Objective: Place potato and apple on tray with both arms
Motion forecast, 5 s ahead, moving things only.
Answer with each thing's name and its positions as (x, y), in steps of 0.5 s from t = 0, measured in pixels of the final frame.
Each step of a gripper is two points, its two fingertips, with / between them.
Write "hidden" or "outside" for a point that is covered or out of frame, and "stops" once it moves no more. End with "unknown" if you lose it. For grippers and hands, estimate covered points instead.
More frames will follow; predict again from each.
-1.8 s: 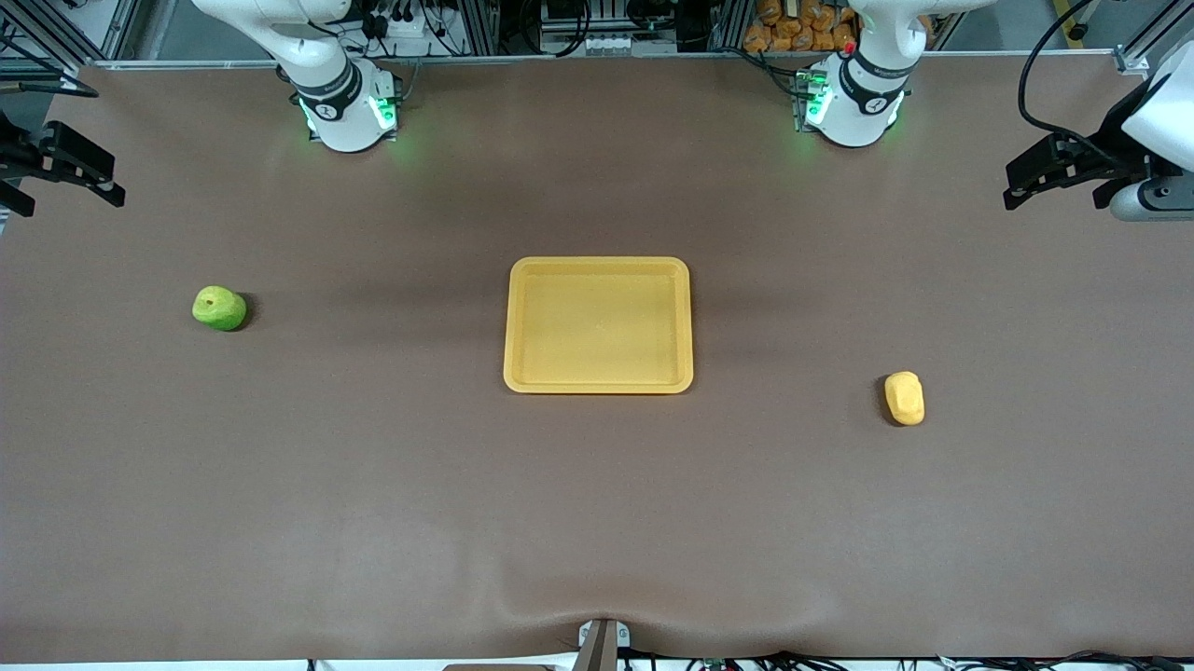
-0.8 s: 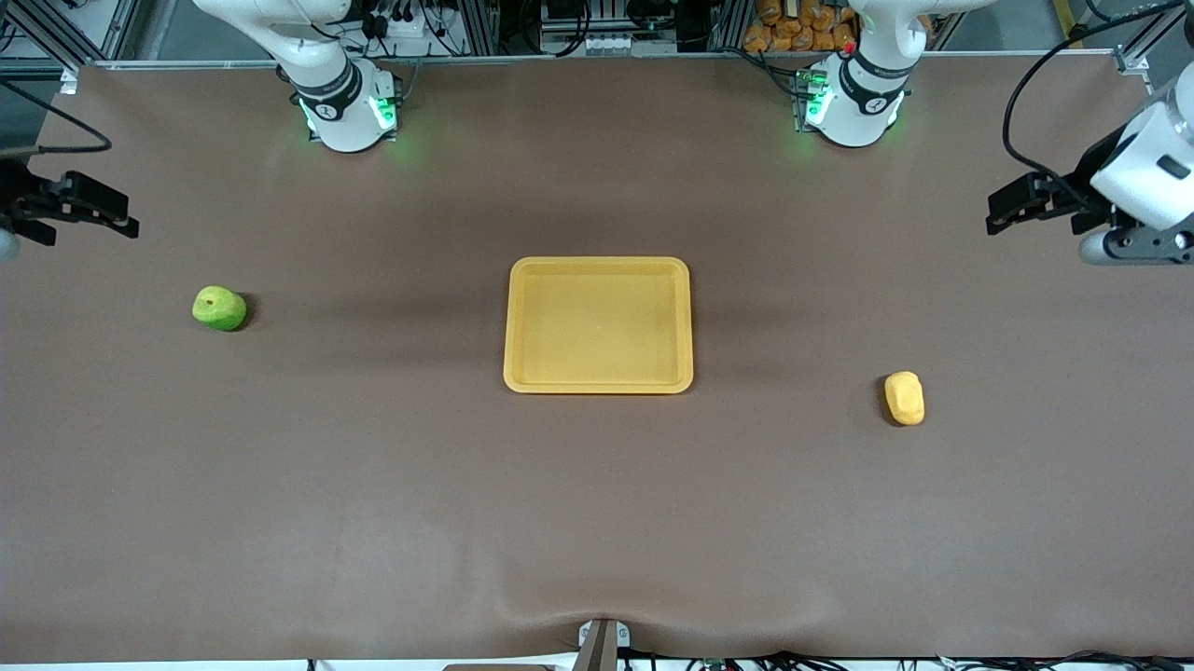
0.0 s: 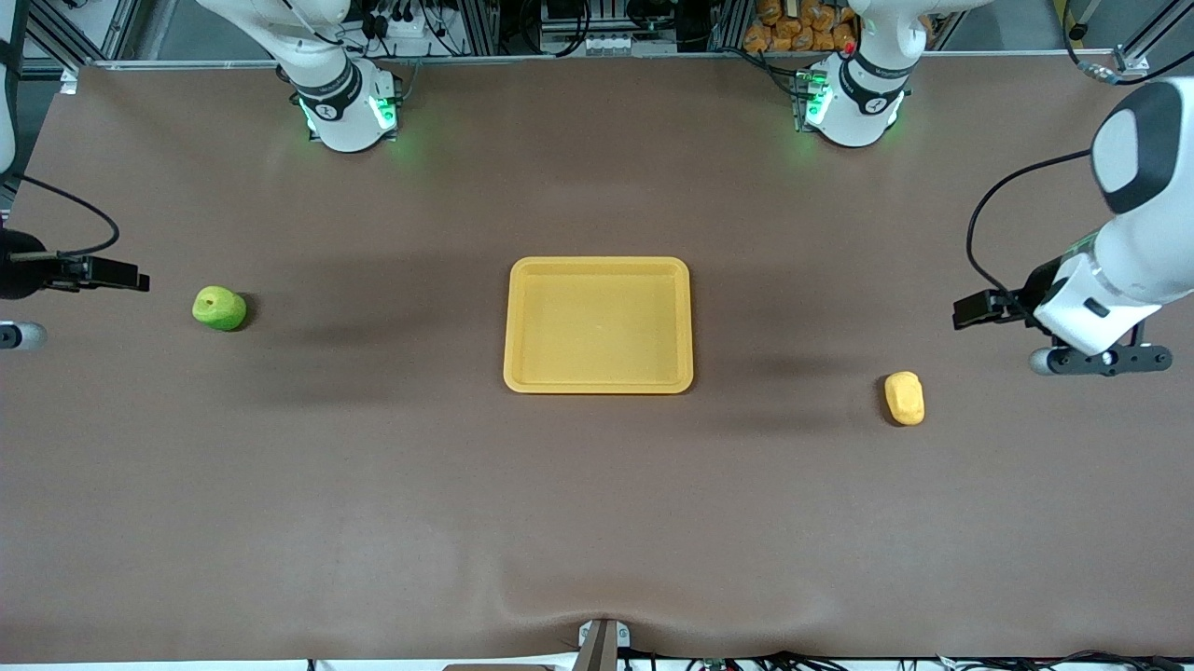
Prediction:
robot's left gripper: (965, 333)/(1030, 330) (941, 348)/(1002, 346) (932, 360)/(990, 357) (934, 379)/(992, 376) (925, 392)/(980, 389) (912, 400)/(965, 398) (904, 404)/(954, 402) (897, 408)/(945, 403) (894, 407)/(942, 403) (897, 407)/(930, 404) (900, 408)/(925, 406)
robot's right gripper: (82, 285)/(146, 285) (96, 296)/(156, 297) (114, 307)/(168, 311) (127, 310)/(177, 316) (154, 312)/(200, 319) (163, 312)/(208, 320) (175, 307)/(218, 316) (181, 305)/(223, 314) (195, 304)/(236, 313) (199, 305)/(234, 310) (190, 302)/(226, 306)

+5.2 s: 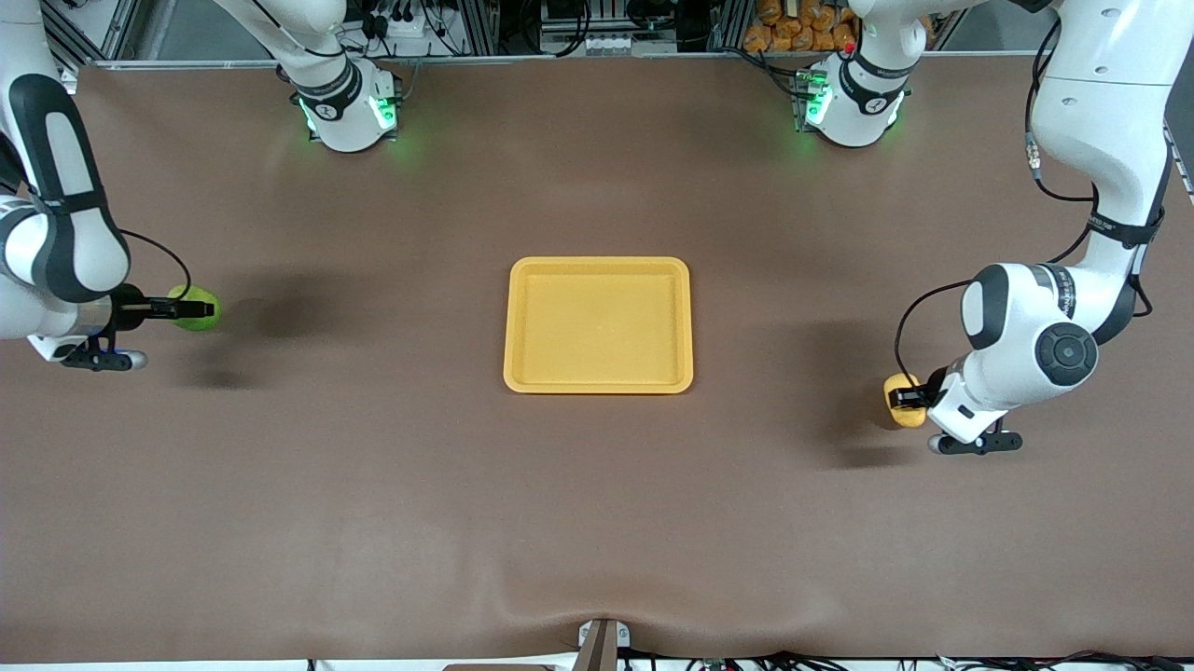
green apple: (194, 309) (179, 311) (175, 308) (206, 307) (250, 304) (294, 301) (340, 298) (402, 300) (462, 302) (493, 303) (525, 314)
yellow potato: (905, 401) (874, 395) (826, 386) (746, 354) hidden hidden hidden hidden hidden (664, 335) (664, 335)
robot's left gripper: (897, 410)/(922, 408) (867, 405)/(893, 405) (816, 395)/(843, 396) (735, 362)/(763, 362) (666, 330)/(694, 330) (655, 331)/(681, 333) (647, 335)/(673, 336) (649, 338)/(679, 338) (657, 360)/(711, 356) (787, 369)/(851, 361) (925, 351)/(995, 336)
robot's right gripper: (171, 307)/(209, 309) (156, 311)/(196, 310) (150, 310)/(194, 305) (181, 313)/(229, 303) (228, 309)/(276, 301) (269, 304)/(318, 298) (315, 300)/(366, 297) (377, 302)/(427, 303) (440, 301)/(488, 305) (471, 299)/(517, 306) (506, 308)/(549, 317)

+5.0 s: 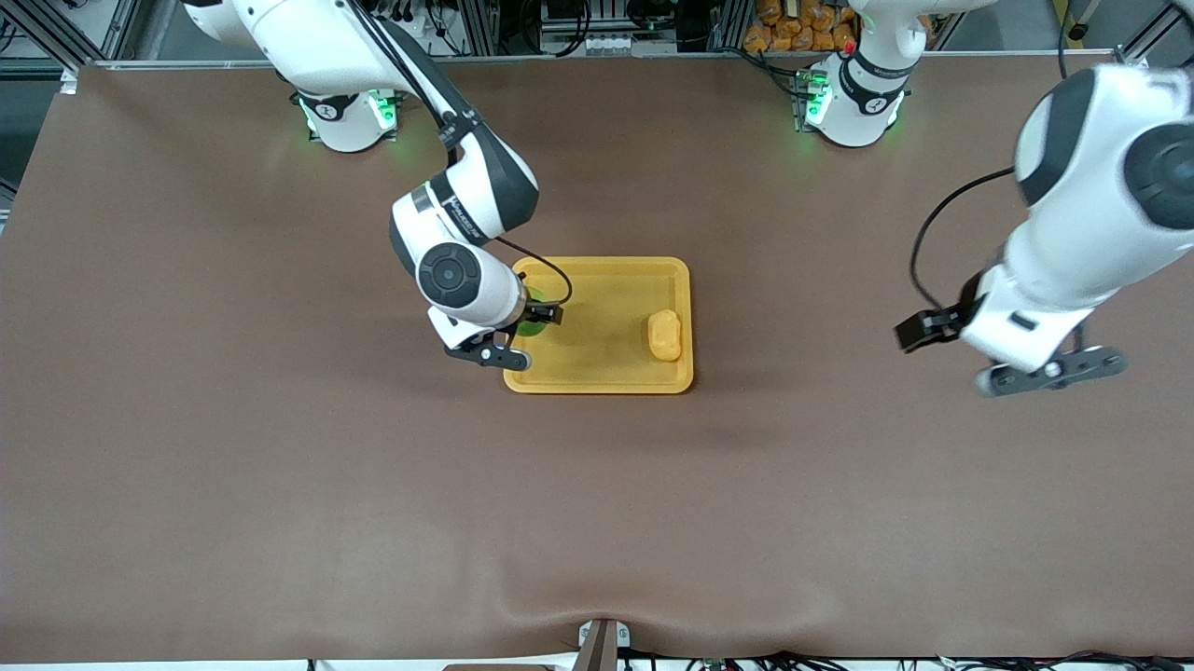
robot's left gripper: (915, 354)/(985, 340) (1000, 307)/(1078, 299) (1024, 274)/(1104, 275) (1020, 252)/(1102, 253) (1016, 239)/(1098, 240) (1016, 236)/(1099, 237) (1016, 236)/(1099, 237) (1018, 235)/(1101, 235) (1019, 235)/(1101, 235) (1009, 228)/(1089, 227) (1009, 215)/(1090, 213)
robot's right gripper: (504, 308)/(547, 316) (513, 315)/(555, 324) (517, 315)/(558, 324) (516, 316)/(557, 325) (511, 317)/(557, 328) (503, 316)/(551, 329) (493, 316)/(542, 330) (459, 314)/(513, 331) (406, 304)/(462, 325) (350, 295)/(411, 321) (291, 297)/(348, 329)

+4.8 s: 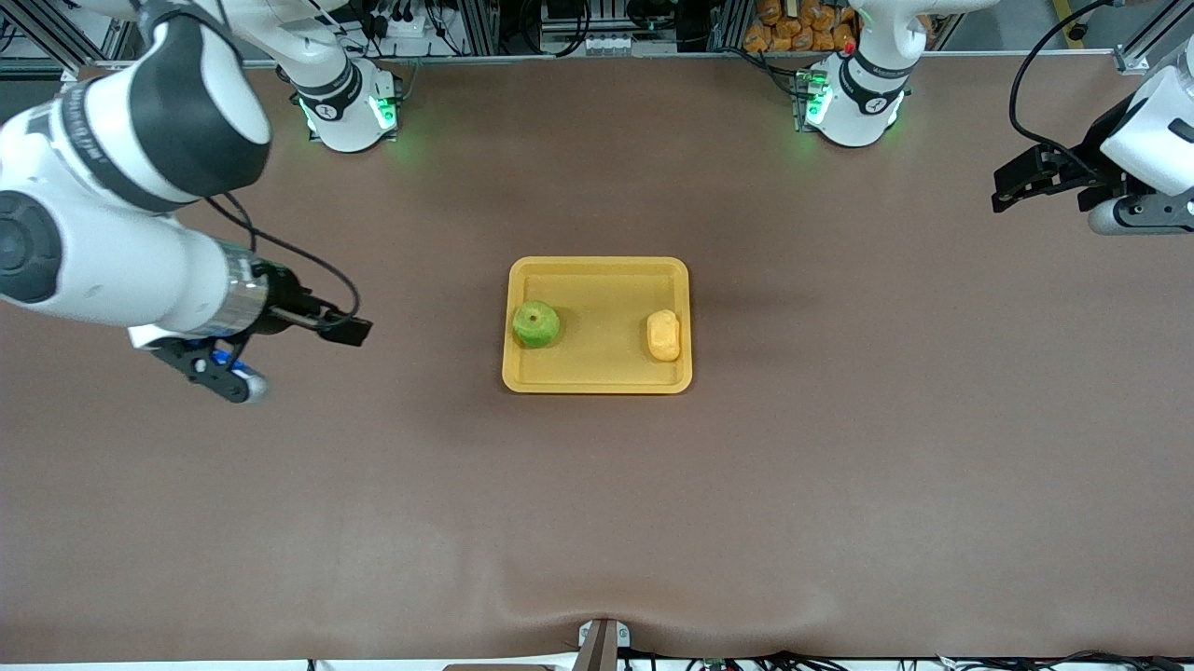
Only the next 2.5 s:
robot's right gripper: (311, 297)/(367, 327) (254, 294)/(314, 323) (161, 289)/(232, 305) (99, 282)/(173, 290) (47, 247)/(125, 255) (25, 214)/(106, 218)

